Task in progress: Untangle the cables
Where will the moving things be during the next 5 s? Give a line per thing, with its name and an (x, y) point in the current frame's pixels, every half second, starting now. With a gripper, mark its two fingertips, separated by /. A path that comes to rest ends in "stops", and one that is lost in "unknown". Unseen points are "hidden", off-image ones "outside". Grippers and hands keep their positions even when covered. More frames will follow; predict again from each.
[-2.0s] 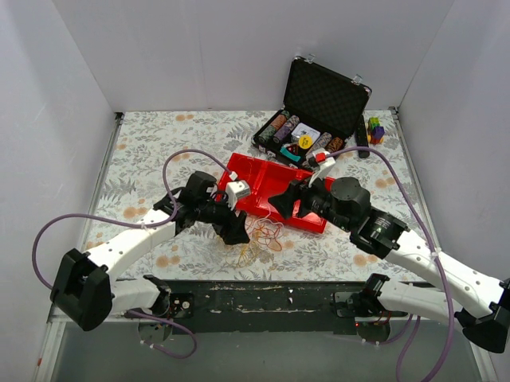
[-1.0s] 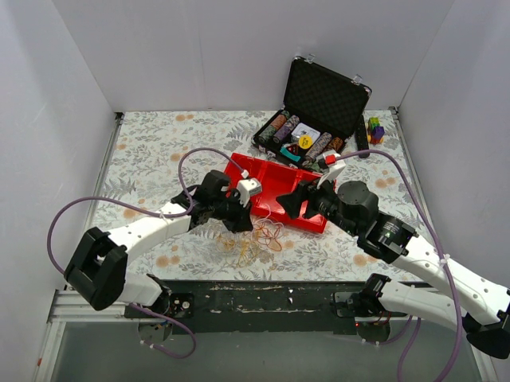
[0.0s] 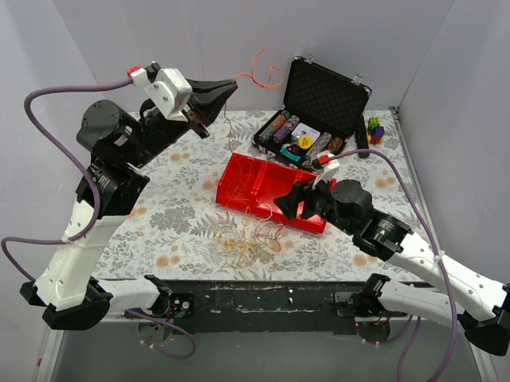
orange cable: (243, 142) (236, 100) (221, 90) (219, 91) (213, 91) (206, 91) (213, 91) (211, 88) (207, 95) (207, 104) (206, 106)
yellow cable: (249, 228) (252, 204) (227, 185) (236, 183) (227, 187) (213, 192) (230, 190) (223, 191) (224, 191) (234, 192) (242, 193)
robot's left gripper: (236, 81)/(237, 83) (225, 22)/(227, 24) (208, 3)/(210, 5) (201, 1)/(204, 3) (197, 2)/(200, 4) (194, 5)/(196, 7) (194, 6)/(196, 8) (196, 9)/(198, 11) (197, 10)/(200, 12) (200, 15)/(203, 17) outside
robot's right gripper: (275, 199)/(292, 191) (263, 200)/(280, 191) (248, 208)/(265, 196) (230, 213)/(245, 198) (231, 191)/(238, 186) (239, 187)/(239, 187) (226, 198)/(232, 192) (220, 198)/(226, 193) (203, 213)/(215, 197) (205, 192)/(205, 192) (239, 204)/(239, 204)

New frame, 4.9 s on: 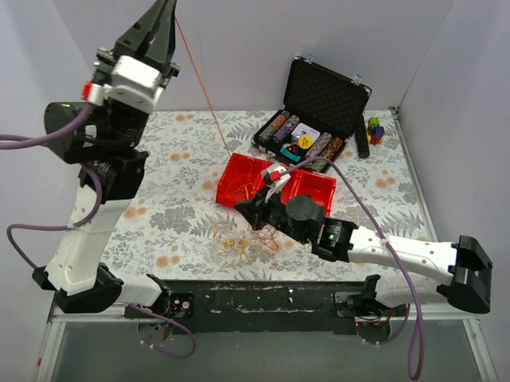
orange cable: (209, 106) (187, 109) (165, 112) (171, 122) (192, 120) (202, 118) (237, 141) (247, 124) (234, 116) (241, 108) (128, 101)
yellow cable: (245, 193) (219, 191) (193, 189) (178, 207) (214, 194) (242, 177) (276, 187) (299, 187) (308, 190) (323, 191) (333, 207)
robot's right gripper: (235, 204)/(235, 204) (263, 197)/(263, 197) (254, 208)/(256, 207) (224, 211)/(241, 197) (219, 211)/(228, 198) (228, 200)/(228, 200) (258, 208)/(258, 208) (300, 209)/(300, 209) (324, 216)/(324, 216) (336, 217)/(336, 217) (348, 218)/(348, 218)

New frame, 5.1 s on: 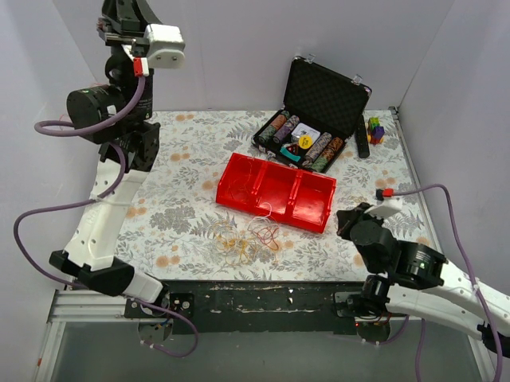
orange cable: (88, 99) (221, 92) (218, 82) (226, 90) (241, 120) (242, 123) (240, 123) (245, 142) (246, 164) (245, 176) (244, 180)
yellow cable: (335, 213) (331, 191) (327, 206) (327, 207) (327, 207) (327, 208) (327, 209) (327, 209) (327, 209) (326, 209) (322, 207)
robot's left gripper: outside (201, 19)/(203, 21) (216, 33)/(218, 34) (222, 40)/(224, 41) (232, 66)/(234, 68) (230, 40)/(232, 41) (235, 53)/(236, 54) (240, 88)/(241, 89) (239, 127)/(240, 128) (241, 166)/(242, 167) (237, 173)/(238, 173)
robot's right gripper: (339, 212)/(339, 212) (320, 191)/(320, 191) (323, 189)/(323, 189) (322, 190)/(322, 190) (324, 191)/(324, 191) (321, 196)/(321, 196) stops

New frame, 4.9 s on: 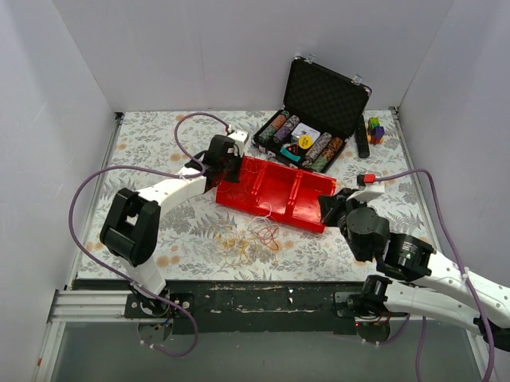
orange cable: (245, 180) (241, 183) (233, 180) (232, 179) (233, 179) (230, 170) (238, 161) (245, 180) (243, 184) (243, 187) (243, 190)
yellow cable: (325, 208) (300, 201) (279, 191) (273, 196) stops
robot's left gripper: (238, 173)/(239, 174) (234, 176)/(252, 184) (225, 133)/(253, 144) (193, 158)/(216, 163) (208, 169)/(221, 174) (215, 162)/(216, 162) (231, 130)/(232, 130) (242, 157)/(242, 157) (236, 159)/(237, 160) (239, 158)/(240, 159) (242, 166)/(243, 168)
robot's right gripper: (319, 196)/(319, 196) (295, 183)/(295, 183) (272, 178)/(272, 178) (267, 178)/(268, 178) (265, 176)/(270, 175) (268, 172)/(270, 171) (270, 176)/(272, 176) stops

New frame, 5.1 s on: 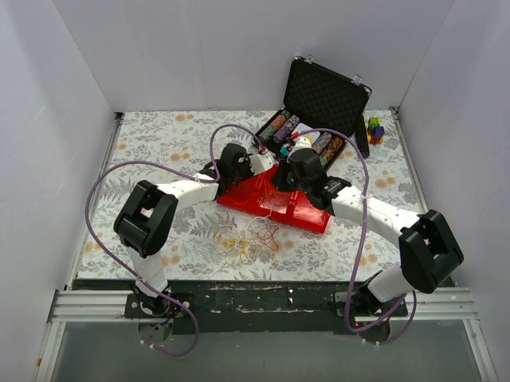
robot's left gripper: (241, 167)/(243, 170) (234, 143)/(252, 162) (239, 193)/(250, 206) (245, 218)/(252, 224) (251, 221)/(253, 223) (252, 221)/(253, 222) (263, 191)/(264, 192) (253, 198)/(257, 203) (232, 190)/(238, 195) (227, 185)/(234, 191) (228, 186)/(234, 191)
robot's right gripper: (272, 179)/(272, 179) (274, 182)/(278, 182) (283, 192)/(286, 192) (287, 190)/(290, 190) (289, 190)/(291, 190) (291, 190)/(292, 190) (295, 188)/(295, 188) (289, 189)/(296, 188) (267, 210)/(278, 205) (264, 211)/(270, 209) (264, 211)/(271, 207)

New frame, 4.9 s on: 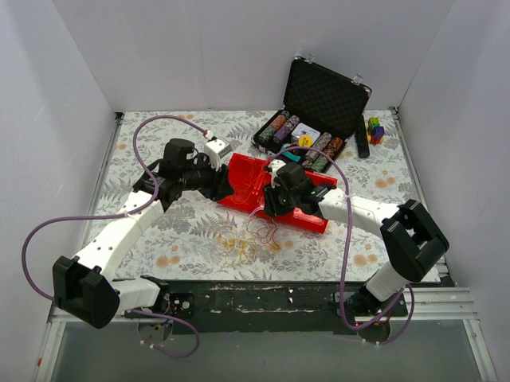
white cable: (262, 223) (262, 223) (262, 223) (261, 220) (258, 210) (264, 181) (264, 174) (257, 165) (255, 150) (253, 141) (250, 140)
robot's left gripper: (228, 186)/(234, 191) (228, 186)/(235, 191) (228, 183)/(235, 189) (228, 181)/(235, 187) (228, 180)/(235, 187) (228, 179)/(236, 186) (229, 180)/(238, 188) (232, 187)/(243, 209) (231, 208)/(240, 233) (245, 195)/(254, 225) (250, 193)/(256, 212)
robot's right gripper: (264, 212)/(271, 208) (264, 207)/(273, 202) (264, 212)/(270, 208) (266, 210)/(266, 210) (264, 195)/(264, 195) (275, 155)/(275, 155) (270, 157)/(270, 157) (266, 147)/(266, 147) (270, 119)/(270, 119) (261, 116)/(261, 116) (259, 117)/(259, 117)

